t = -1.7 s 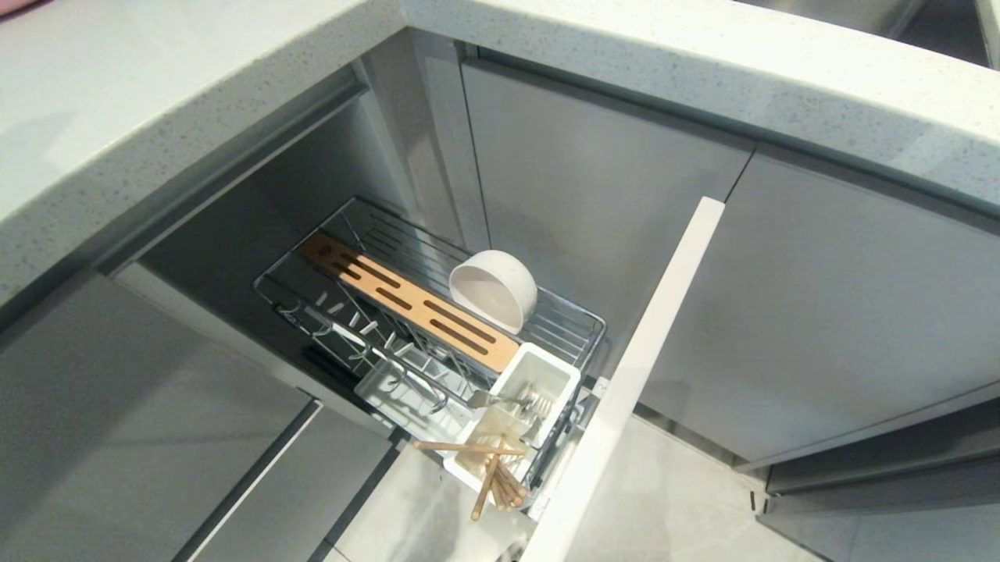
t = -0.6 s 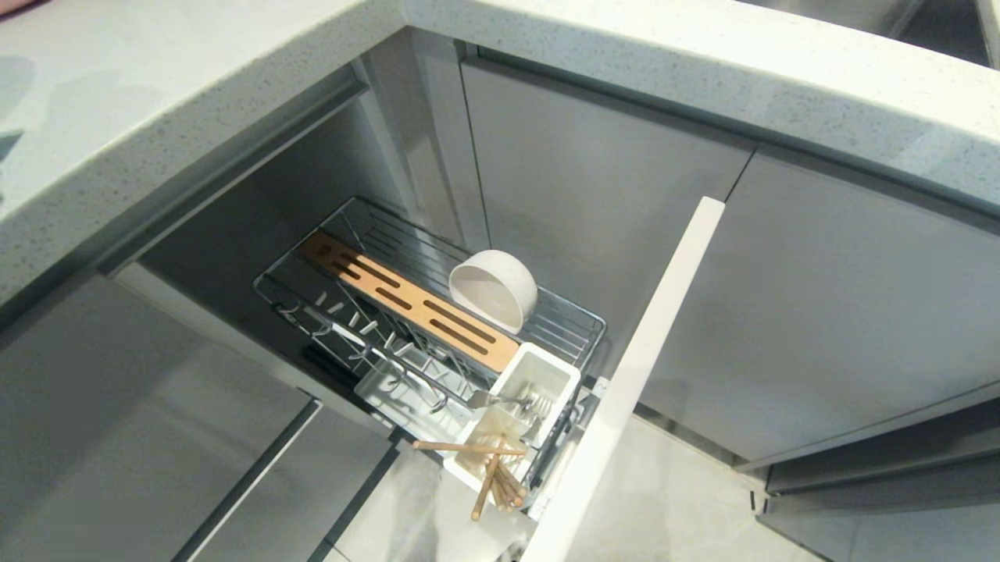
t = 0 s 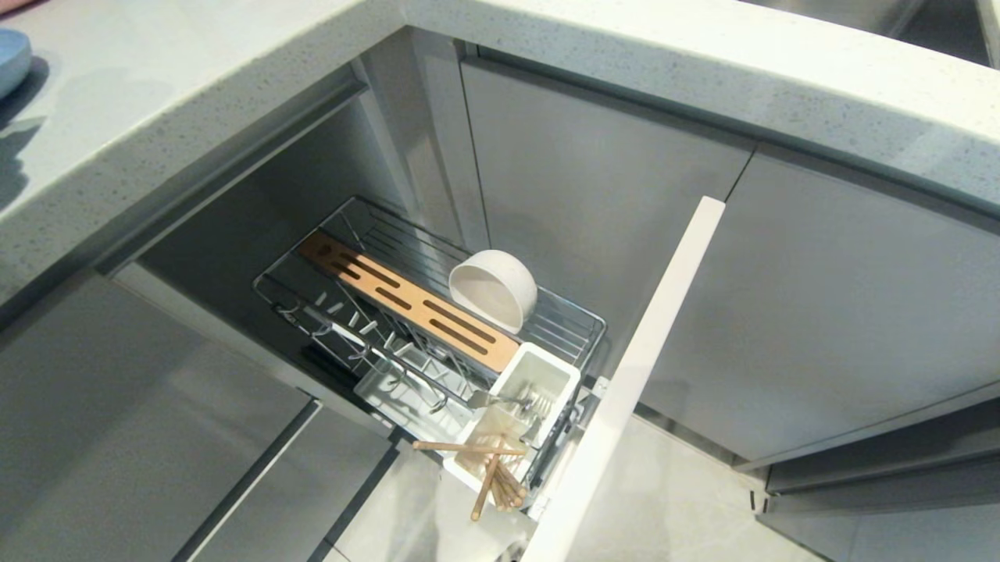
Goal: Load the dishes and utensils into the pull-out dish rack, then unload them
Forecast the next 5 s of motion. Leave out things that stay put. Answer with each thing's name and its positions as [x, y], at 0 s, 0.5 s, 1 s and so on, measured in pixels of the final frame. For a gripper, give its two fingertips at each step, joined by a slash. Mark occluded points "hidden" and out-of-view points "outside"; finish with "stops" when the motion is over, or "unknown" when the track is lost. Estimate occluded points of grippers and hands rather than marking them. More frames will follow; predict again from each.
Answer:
robot's left gripper: outside outside outside outside [289, 87]/[290, 85] [479, 256]/[487, 251] [491, 307]/[547, 280] [490, 301]/[554, 269] [487, 298]/[552, 266] [491, 293]/[544, 267] [513, 276]/[517, 274]

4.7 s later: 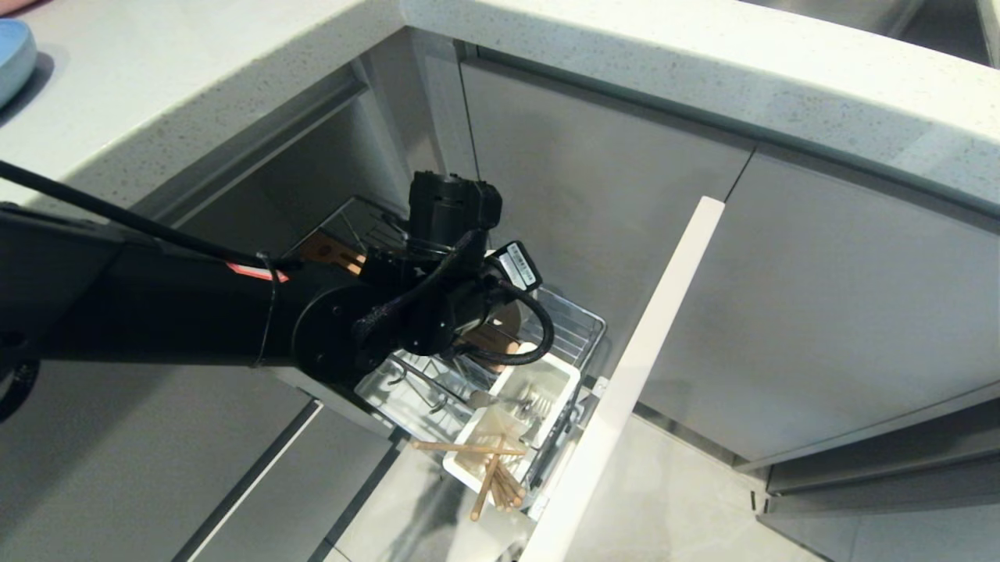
white bowl: [492, 292] [479, 285] [465, 279] [432, 243] [355, 155] [192, 71] [59, 22] hidden hidden hidden hidden
robot's left gripper: [497, 288]/[536, 269] [513, 276]/[517, 274] [512, 261]/[516, 259] [500, 220]/[501, 219] [456, 137]/[458, 136] outside outside outside outside outside outside

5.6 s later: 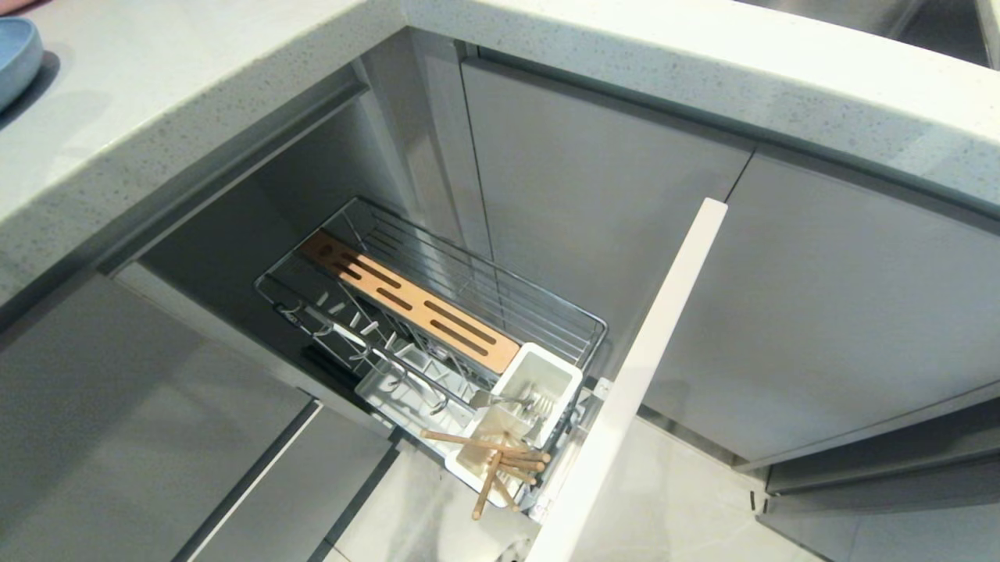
robot's left gripper: outside outside outside outside outside [245, 67]/[247, 65] [414, 306]/[416, 305] [435, 364]/[486, 370] [440, 371]/[516, 397] [443, 360]/[524, 391] [449, 371]/[529, 407]

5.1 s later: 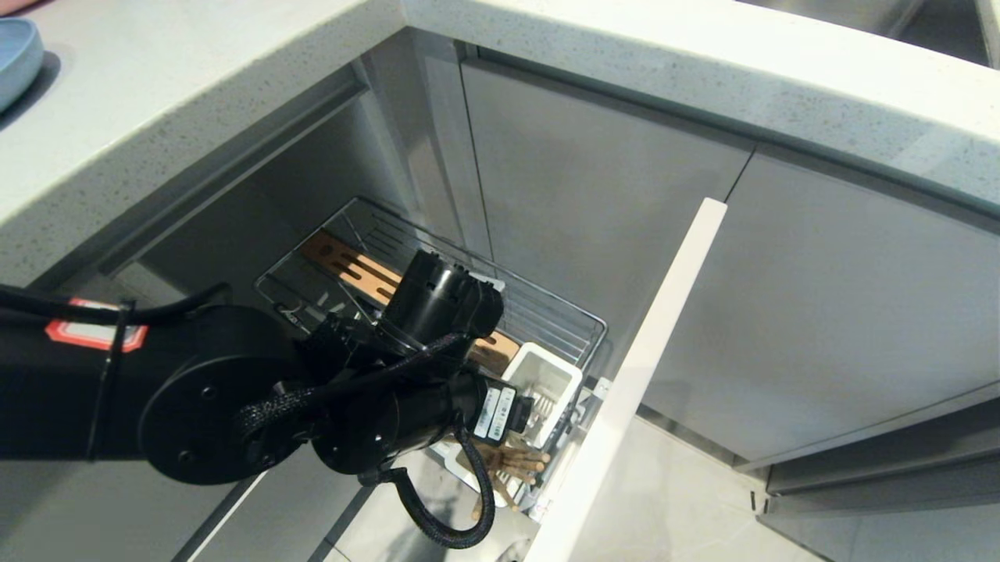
pull-out dish rack: [459, 353] [459, 353] [456, 353] [437, 343] [430, 339] [428, 338] [420, 334] stops
robot's left gripper: [449, 373]/[529, 409] [454, 376]/[525, 408] [485, 387]/[493, 391] [489, 385]/[492, 387] [483, 363]/[486, 364] [458, 325]/[462, 326] [423, 275]/[426, 275] [387, 220]/[391, 221] outside outside outside

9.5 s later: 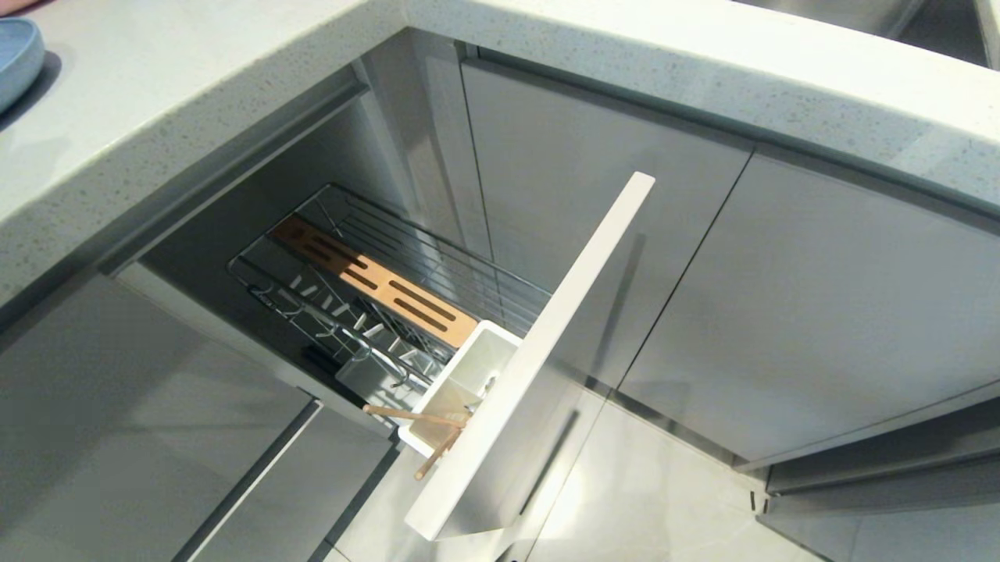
robot's left gripper: outside outside outside outside [140, 38]/[141, 36] [312, 201]/[314, 200] [364, 321]/[366, 321] [331, 391]/[397, 385] [332, 452]/[425, 417] [344, 437]/[430, 388] [350, 441]/[437, 388]

